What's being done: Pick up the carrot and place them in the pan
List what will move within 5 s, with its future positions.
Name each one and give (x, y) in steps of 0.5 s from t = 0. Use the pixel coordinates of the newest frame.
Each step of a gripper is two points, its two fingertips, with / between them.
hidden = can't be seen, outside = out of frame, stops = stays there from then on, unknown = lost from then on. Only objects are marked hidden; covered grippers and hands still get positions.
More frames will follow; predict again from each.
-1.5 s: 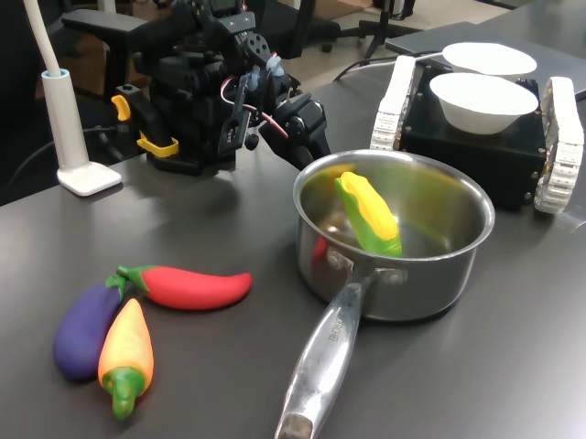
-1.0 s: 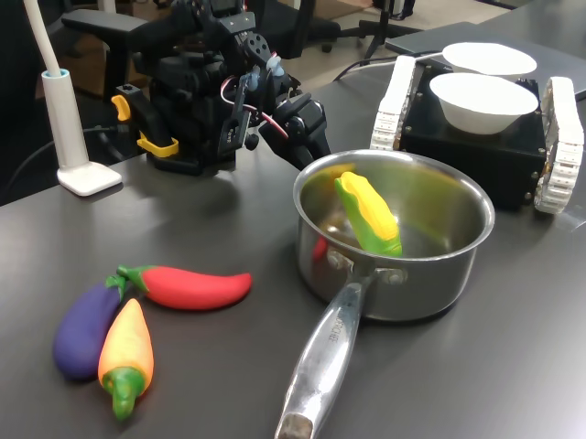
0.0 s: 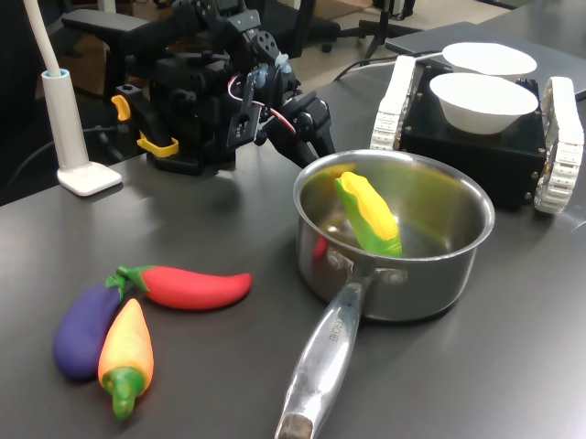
black robot gripper: (328, 185)/(334, 182) (322, 176)/(328, 174) (316, 168)/(321, 166) (303, 158)/(308, 156) (292, 128)/(296, 126) (266, 114)/(269, 113) (230, 132)/(234, 132) (203, 164)/(206, 165) (181, 188)/(184, 189) (165, 219)/(182, 218) (154, 239)/(208, 233)

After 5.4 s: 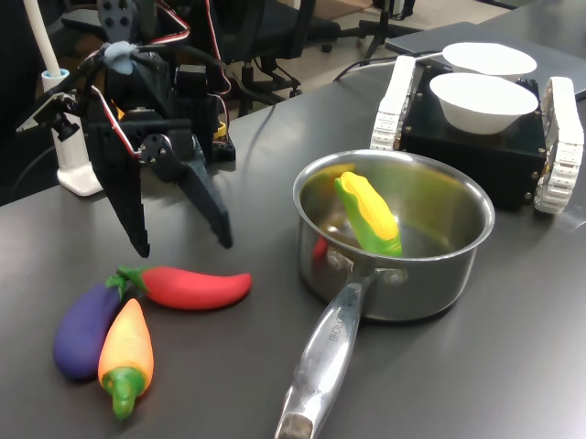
purple toy eggplant: (88, 330) (88, 330) (88, 330) (88, 330) (88, 330) (88, 330) (90, 331) (92, 332) (86, 331) (79, 332) (73, 332)
black robot gripper: (145, 255)/(228, 246) (125, 269)/(223, 252) (103, 277)/(204, 259) (99, 291)/(198, 273) (96, 308)/(196, 290) (98, 323)/(197, 306) (103, 331)/(197, 316) (107, 339)/(197, 326) (107, 345)/(187, 341) (103, 348)/(161, 349) (102, 349)/(140, 349)

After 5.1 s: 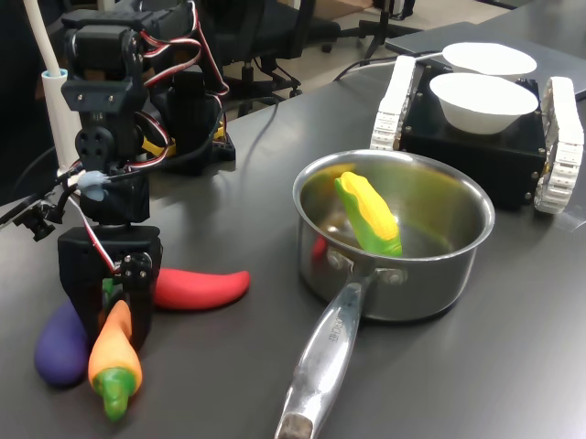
orange toy carrot: (115, 360) (102, 361) (108, 327) (118, 270) (159, 198) (237, 128) (324, 74) (389, 66) (399, 119) (400, 151) (397, 182)
black robot gripper: (102, 349)/(136, 349) (98, 346)/(122, 352) (108, 309)/(128, 319) (119, 251)/(140, 267) (162, 185)/(183, 201) (238, 116)/(262, 130) (321, 63)/(348, 68) (384, 61)/(408, 55) (392, 112)/(416, 110) (393, 141)/(415, 141) (391, 171)/(412, 173)

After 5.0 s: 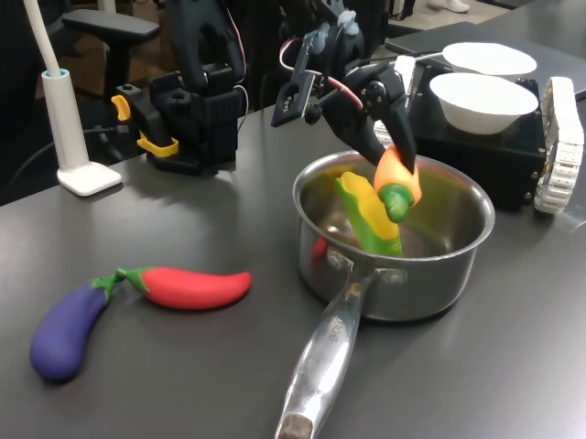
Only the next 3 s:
orange toy carrot: (397, 182) (425, 240) (421, 245) stops
black robot gripper: (391, 171)/(412, 173) (398, 181)/(454, 153) (402, 106)/(434, 82) (380, 72)/(385, 68) (353, 92)/(357, 88) (338, 130)/(343, 126) (324, 168)/(330, 164)

